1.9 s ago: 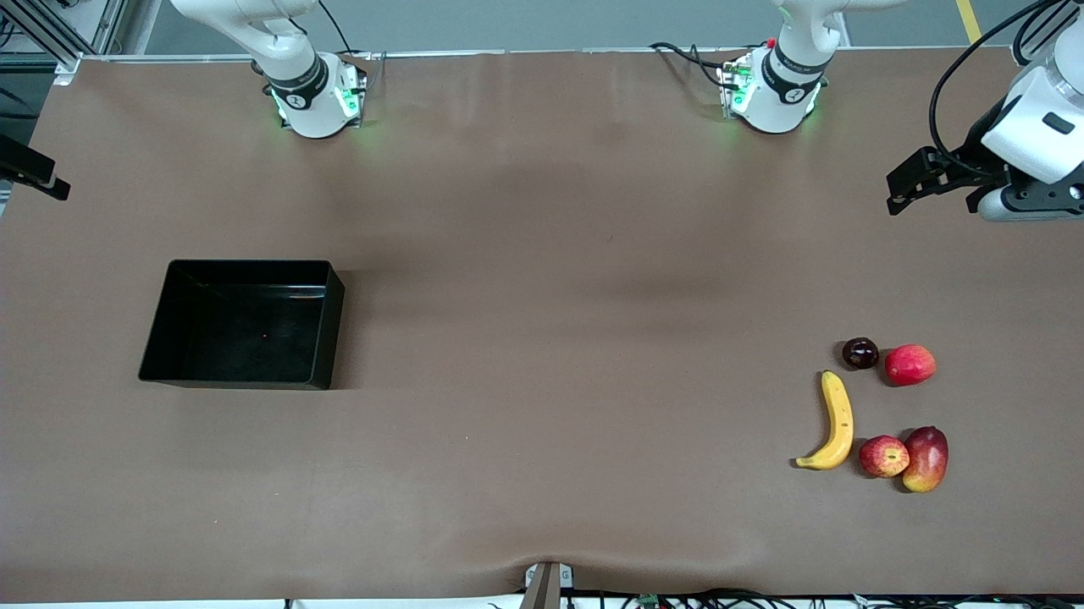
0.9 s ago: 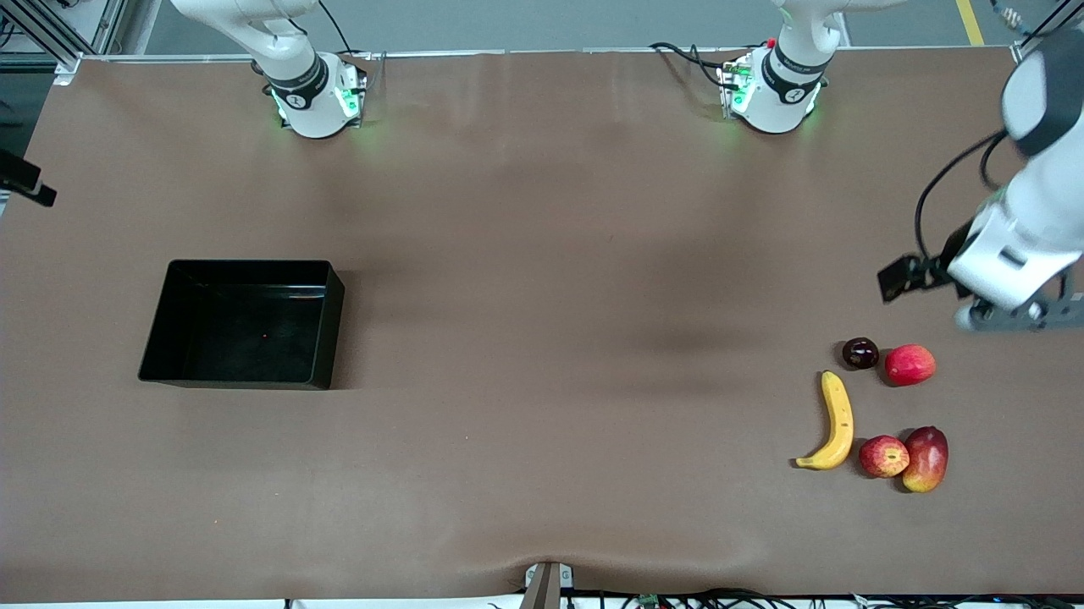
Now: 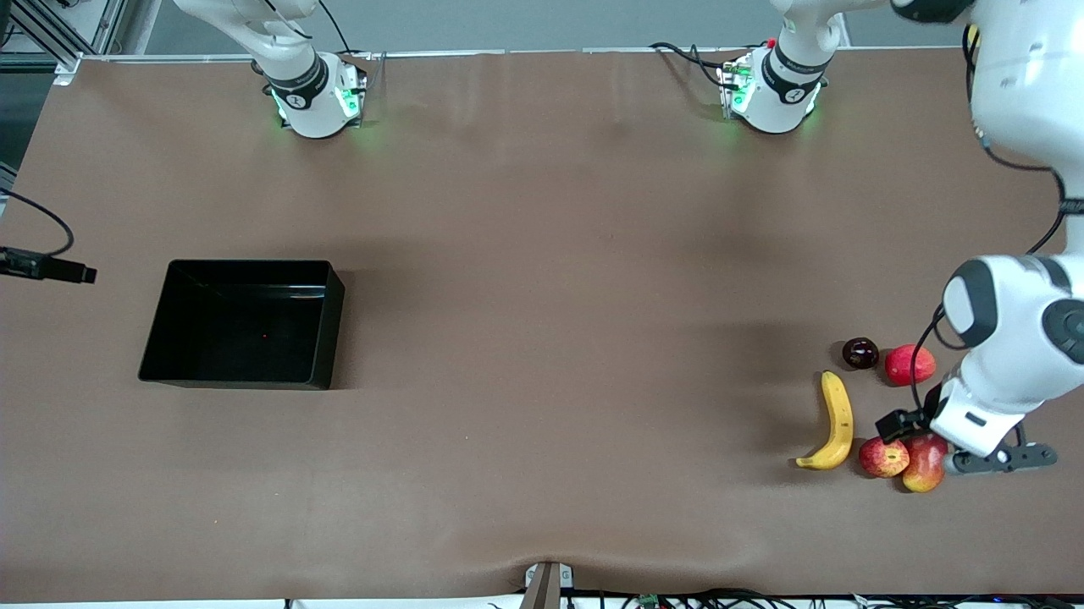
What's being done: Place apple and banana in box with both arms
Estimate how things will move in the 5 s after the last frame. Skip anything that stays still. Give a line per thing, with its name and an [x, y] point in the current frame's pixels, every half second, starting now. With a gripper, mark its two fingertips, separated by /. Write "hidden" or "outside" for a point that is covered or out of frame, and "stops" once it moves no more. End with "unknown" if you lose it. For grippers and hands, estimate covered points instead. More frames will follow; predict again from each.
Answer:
black box: [242, 323] [242, 323] [242, 323] [242, 323] [242, 322] [255, 318] [330, 320] [422, 330] [503, 339] [547, 335] [567, 335]
red-yellow apple: [882, 457] [882, 457] [882, 457] [882, 458] [876, 464] [872, 455] [850, 444] [817, 432] [782, 419] [767, 416] [753, 412]
robot's left gripper: [886, 439]/[941, 433] [864, 467]/[906, 448] [871, 466]/[911, 445] [871, 464]/[901, 447] [864, 473]/[893, 458] [849, 464]/[881, 448] [834, 448]/[869, 433] [800, 433]/[835, 418] [765, 424]/[799, 405] [751, 420]/[785, 402] [739, 416]/[773, 398]
robot's right gripper: [31, 265]/[90, 275] [66, 308]/[120, 317] [102, 326]/[151, 330] [143, 326]/[177, 327] [164, 324]/[166, 324] [168, 321]/[170, 321] [244, 328]/[246, 328] [334, 336]/[337, 336] [418, 339]/[421, 339] [467, 328]/[470, 328] [485, 333]/[491, 333]

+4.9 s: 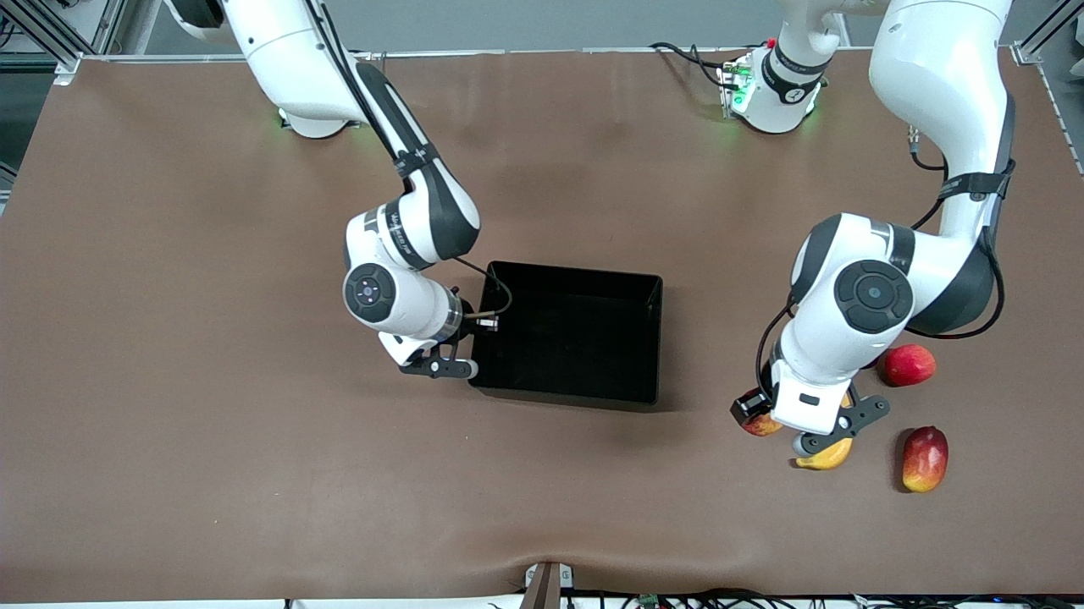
red-yellow apple: [761, 414] [732, 403] [645, 362] [612, 320] [610, 320] hidden [610, 320] stops
robot's left gripper: [744, 418]/[777, 400] [714, 407]/[748, 390] [631, 366]/[665, 351] [591, 327]/[623, 316] [590, 322]/[621, 312] [590, 327]/[628, 315] [635, 353]/[686, 338] [744, 379]/[799, 372] [811, 398]/[862, 401] [807, 413]/[842, 414] [815, 415]/[850, 416]
robot's right gripper: [482, 330]/[485, 330] [473, 341]/[505, 342] [372, 348]/[423, 353] [235, 329]/[291, 345] [83, 281]/[141, 300] [37, 260]/[93, 281] [42, 257]/[100, 277] [14, 242]/[76, 256] [36, 209]/[97, 214] [17, 200]/[83, 205] [11, 191]/[80, 197]

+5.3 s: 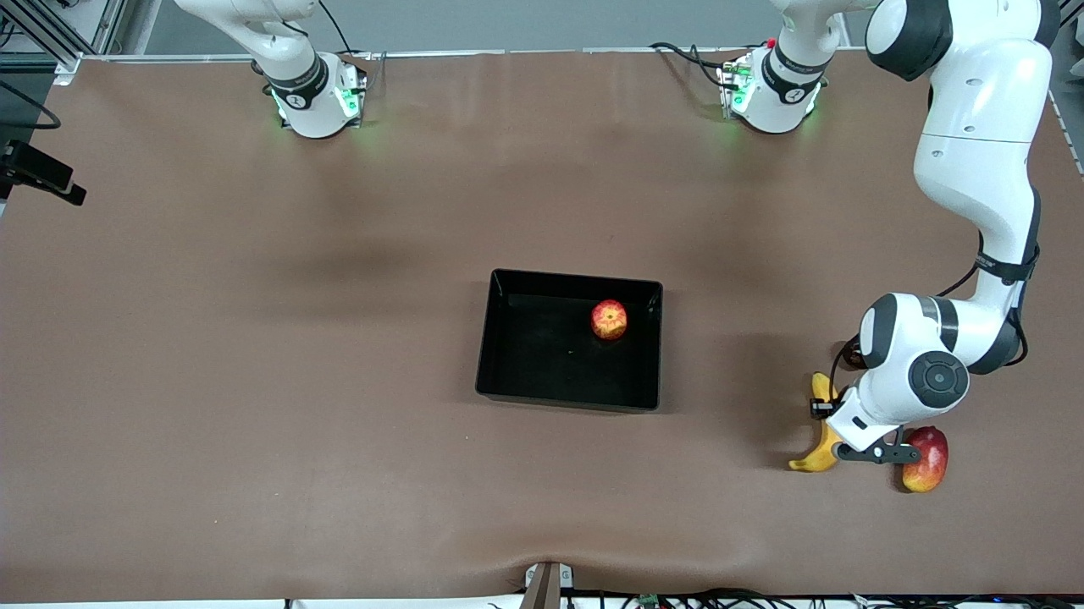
yellow banana: [823, 426] [816, 419] [721, 383] [599, 340] [565, 335] [547, 338] stops
robot's left gripper: [819, 416]/[845, 416] [823, 415]/[842, 416] [726, 369]/[747, 368] [595, 322]/[614, 319] [549, 330]/[566, 327] [545, 331]/[561, 329] [545, 345]/[576, 340] [664, 357]/[720, 336] [837, 327]/[905, 306] [897, 282]/[972, 270] [927, 243]/[1005, 239]

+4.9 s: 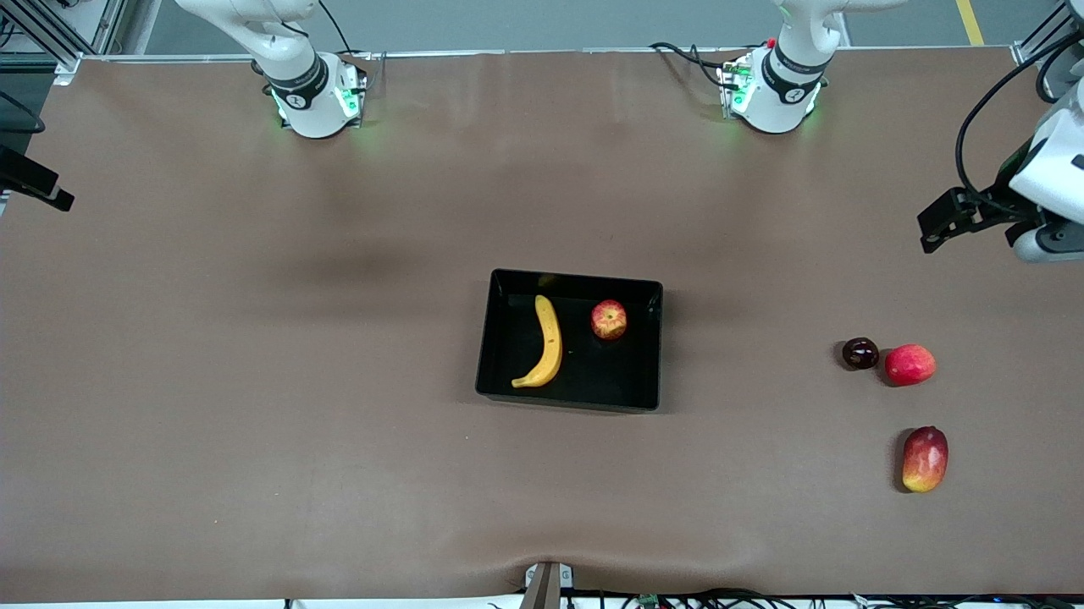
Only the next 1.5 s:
robot's left gripper: [926, 248]/[1003, 243] [922, 240]/[1000, 236] [921, 240]/[999, 236] [902, 220]/[974, 218]

